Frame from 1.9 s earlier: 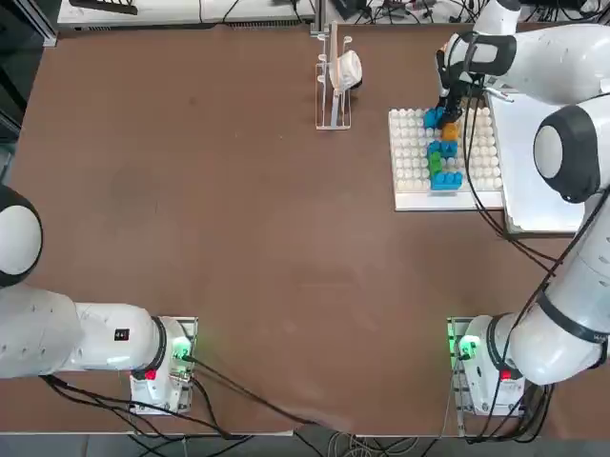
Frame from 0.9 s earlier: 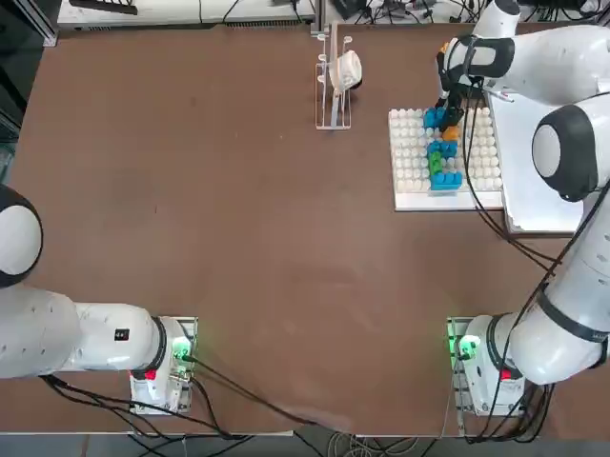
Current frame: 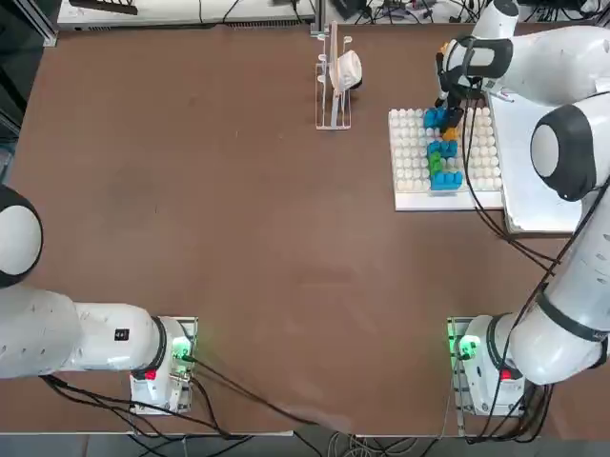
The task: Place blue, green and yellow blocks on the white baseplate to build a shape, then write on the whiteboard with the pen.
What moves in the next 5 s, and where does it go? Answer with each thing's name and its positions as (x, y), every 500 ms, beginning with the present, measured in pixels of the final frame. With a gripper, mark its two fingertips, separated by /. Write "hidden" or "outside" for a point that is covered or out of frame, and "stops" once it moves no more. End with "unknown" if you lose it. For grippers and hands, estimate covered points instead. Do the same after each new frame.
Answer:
right gripper: (443, 131)/(437, 106) (442, 126)/(437, 99) (445, 109)/(443, 81) (468, 87)/(468, 60) (501, 89)/(504, 62) (505, 100)/(505, 73) (499, 101)/(498, 75) (495, 103)/(493, 76) (491, 103)/(490, 77) (489, 103)/(488, 79) (489, 96)/(488, 82)

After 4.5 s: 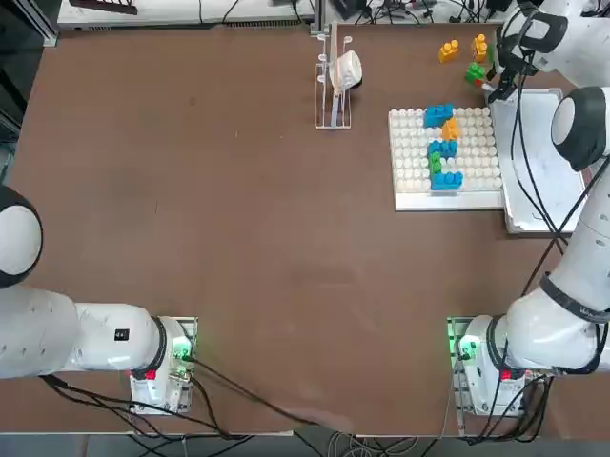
white marker pen with red cap: (494, 91) (494, 90) (495, 89) (504, 77) (523, 63) (537, 68) (549, 80) (551, 96) (549, 112) (548, 128) (553, 151)
right gripper: (489, 103)/(488, 79) (489, 96)/(488, 82) (489, 93)/(488, 84) (498, 83)/(496, 72) (518, 69)/(516, 58) (534, 74)/(532, 62) (549, 88)/(548, 74) (551, 103)/(551, 89) (549, 117)/(550, 104) (547, 132)/(549, 120) (551, 157)/(554, 146)

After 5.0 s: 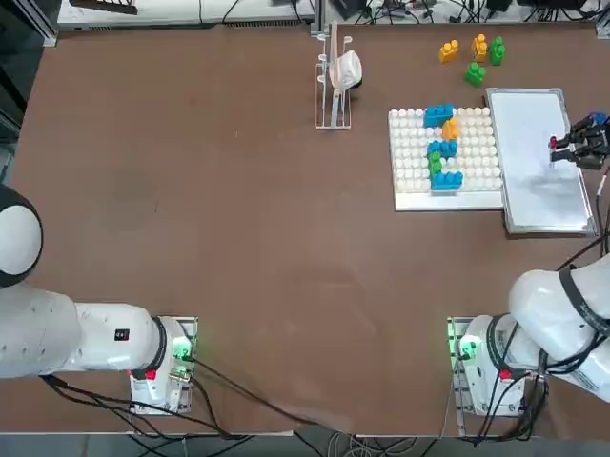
white marker pen with red cap: (553, 151) (551, 154) (549, 156) (547, 158) (548, 159) (548, 160) (547, 161) (542, 156) (533, 147) (524, 138) (519, 131)
right gripper: (551, 157)/(554, 146) (549, 159)/(552, 148) (547, 161)/(551, 150) (546, 163)/(550, 151) (547, 163)/(551, 152) (547, 165)/(550, 153) (546, 165)/(549, 154) (541, 160)/(543, 149) (532, 151)/(534, 140) (523, 143)/(525, 131) (518, 135)/(519, 124)

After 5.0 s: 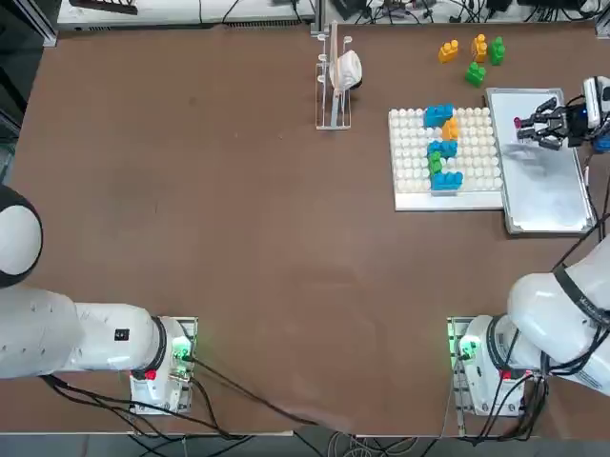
white marker pen with red cap: (519, 131) (519, 129) (525, 127) (516, 119) (507, 109) (515, 97) (526, 90) (520, 90) (510, 90) (507, 93) (504, 99)
right gripper: (518, 135)/(519, 124) (518, 131)/(518, 121) (523, 129)/(522, 119) (512, 121)/(511, 110) (501, 111)/(500, 100) (508, 99)/(507, 89) (520, 93)/(518, 82) (516, 94)/(514, 83) (507, 93)/(504, 82) (502, 97)/(499, 86) (500, 103)/(498, 92)

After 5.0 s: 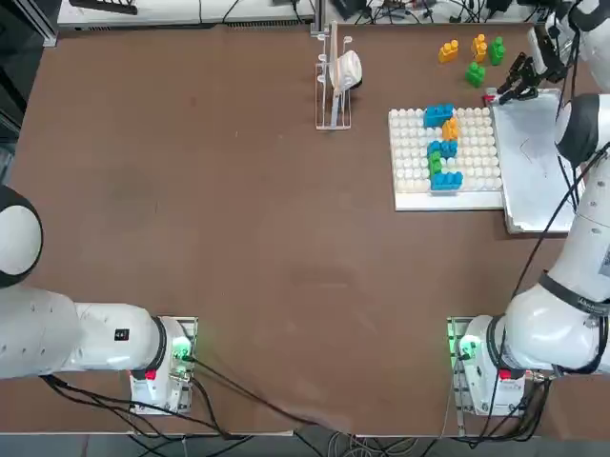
right gripper: (500, 103)/(498, 92) (499, 107)/(497, 97) (498, 107)/(497, 97) (502, 108)/(497, 87) (510, 94)/(506, 69) (518, 70)/(518, 47) (518, 47)/(522, 27) (508, 27)/(512, 8) outside outside outside

